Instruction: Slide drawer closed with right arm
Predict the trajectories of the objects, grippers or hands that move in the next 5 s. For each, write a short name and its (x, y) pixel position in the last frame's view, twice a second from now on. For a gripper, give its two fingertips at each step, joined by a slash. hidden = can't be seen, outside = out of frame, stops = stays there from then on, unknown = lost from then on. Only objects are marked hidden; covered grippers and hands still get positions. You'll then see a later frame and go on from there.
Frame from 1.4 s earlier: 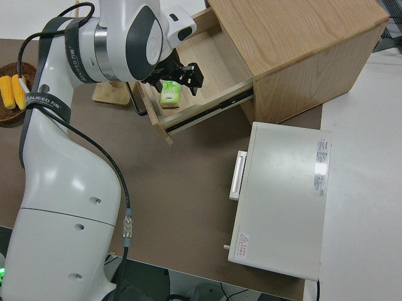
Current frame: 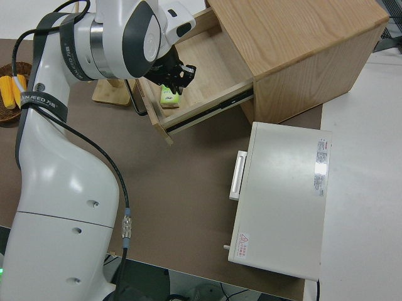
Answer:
wooden drawer with black handle: (190, 74) (190, 74) (190, 74) (190, 74) (190, 74) (190, 74) (190, 74) (190, 74) (190, 74) (206, 66) (223, 59)
small green carton: (170, 93) (170, 93) (170, 93) (170, 93) (170, 93) (170, 93) (170, 93) (170, 93) (170, 93) (187, 86) (205, 78)
black robot gripper: (180, 94)/(175, 93) (173, 96)/(169, 95) (147, 98)/(144, 96) (121, 99)/(117, 98) (110, 102)/(107, 103) (99, 106)/(96, 108) (106, 109)/(103, 111) (122, 111)/(119, 113) (138, 113)/(134, 115) (152, 100)/(149, 103) (170, 93)/(166, 96)

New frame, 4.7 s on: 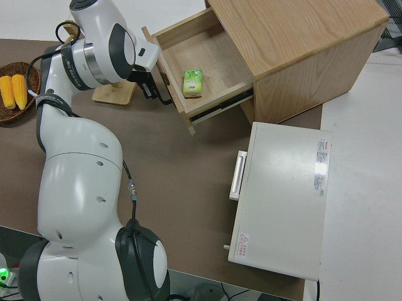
wooden drawer with black handle: (212, 64) (229, 56) (247, 48) (257, 43) (263, 40) (269, 38) stops
small green carton: (193, 83) (211, 75) (229, 66) hidden hidden hidden hidden hidden hidden hidden hidden
black robot gripper: (156, 96)/(153, 98) (177, 92)/(173, 95) (197, 88)/(193, 91) (208, 86)/(204, 88) (213, 85)/(209, 87) (218, 84)/(213, 86) (196, 83)/(192, 85) (168, 83)/(164, 84) (156, 86)/(152, 86) (168, 93)/(164, 93) (175, 94)/(161, 92)

